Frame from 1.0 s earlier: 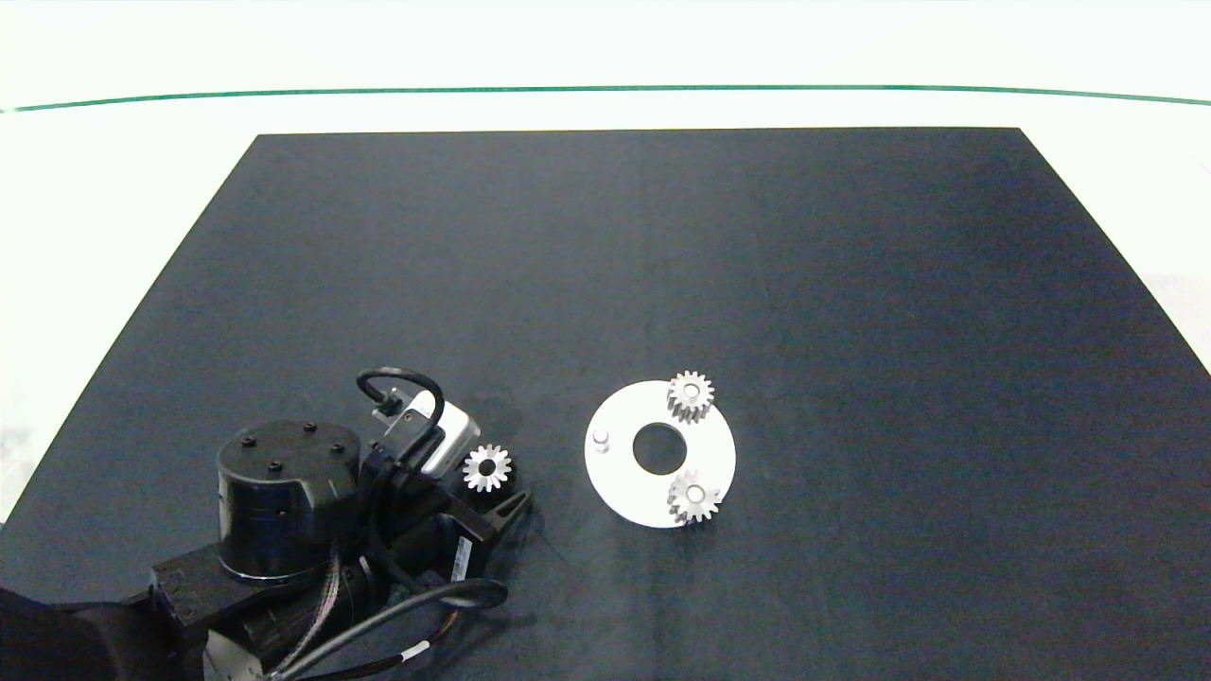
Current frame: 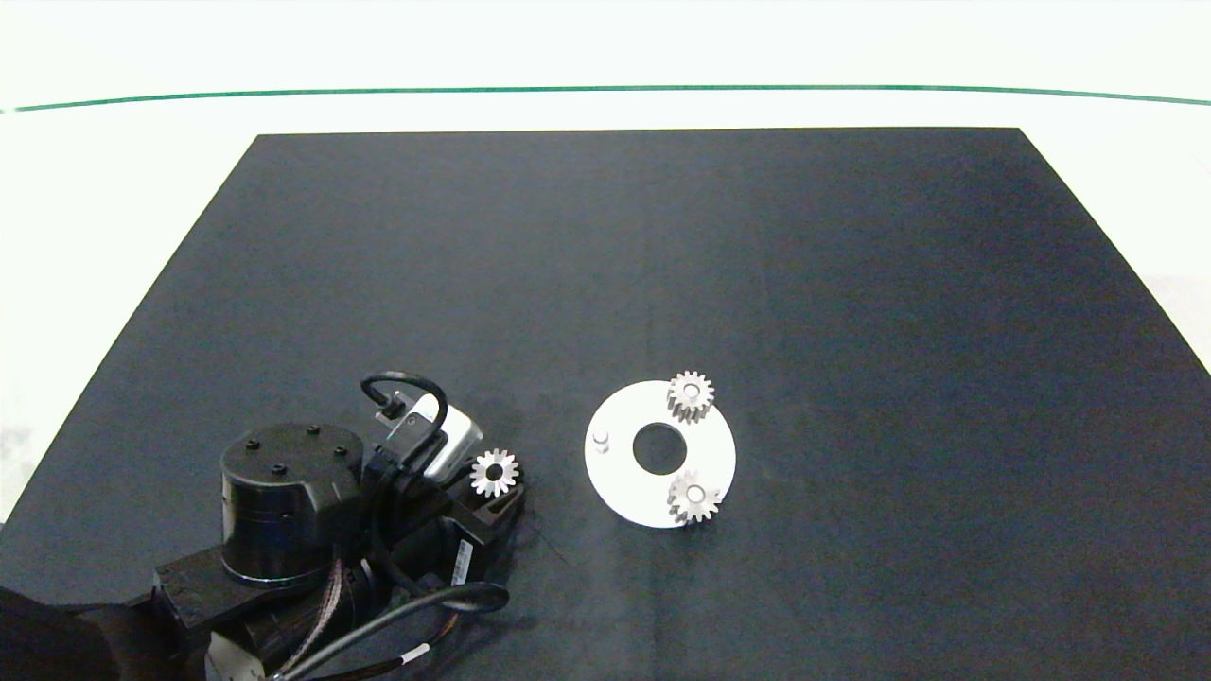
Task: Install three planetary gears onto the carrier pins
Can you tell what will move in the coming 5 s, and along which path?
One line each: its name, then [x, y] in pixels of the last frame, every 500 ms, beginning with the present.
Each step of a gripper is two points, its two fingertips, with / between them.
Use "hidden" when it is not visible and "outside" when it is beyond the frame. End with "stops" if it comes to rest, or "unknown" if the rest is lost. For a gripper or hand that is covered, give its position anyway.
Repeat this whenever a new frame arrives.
small silver gear: [494, 473] [494, 474] [494, 474] [492, 469] [486, 445] [527, 434] [574, 440] [595, 437] [597, 430] stops
robot's left gripper: [484, 470]/[505, 485] [489, 479]/[498, 485] [493, 481]/[493, 481] [492, 475]/[492, 475] [489, 448]/[489, 448] [530, 439]/[530, 439] [579, 447]/[579, 447] [596, 438]/[596, 438] stops

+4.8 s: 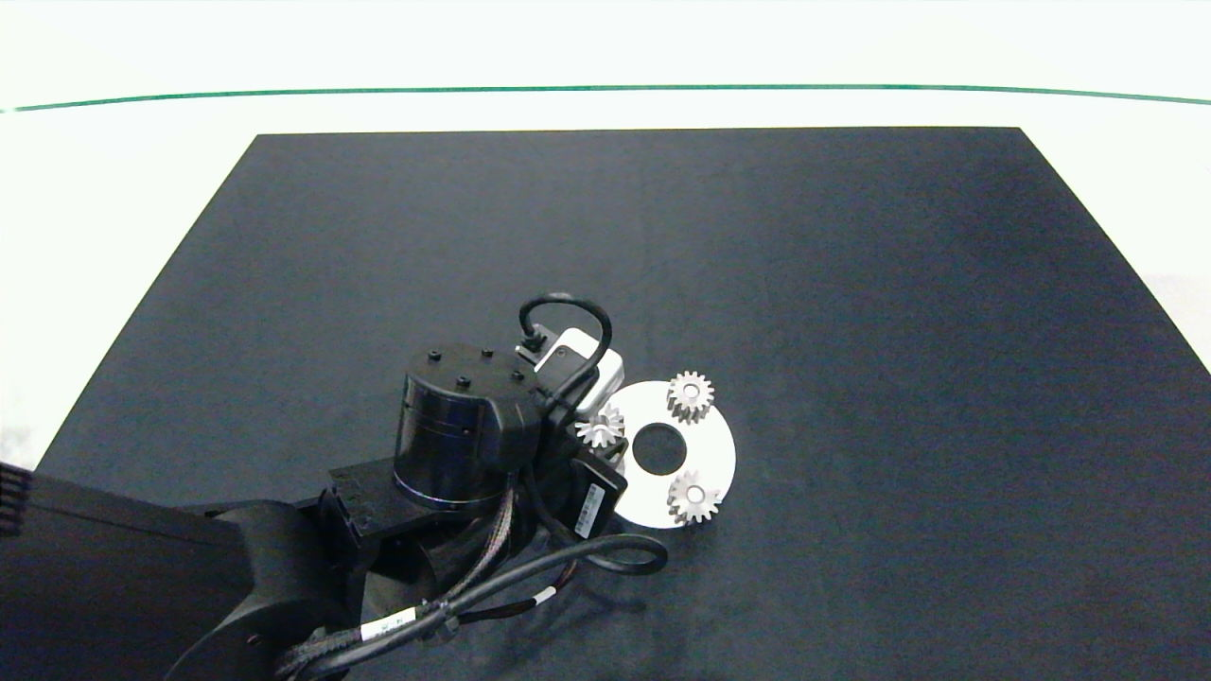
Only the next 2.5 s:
robot's left gripper: [597, 427]/[597, 427] [589, 428]/[589, 428] [544, 397]/[632, 459] [546, 394]/[635, 455] [509, 383]/[603, 451] [168, 367]/[305, 445]

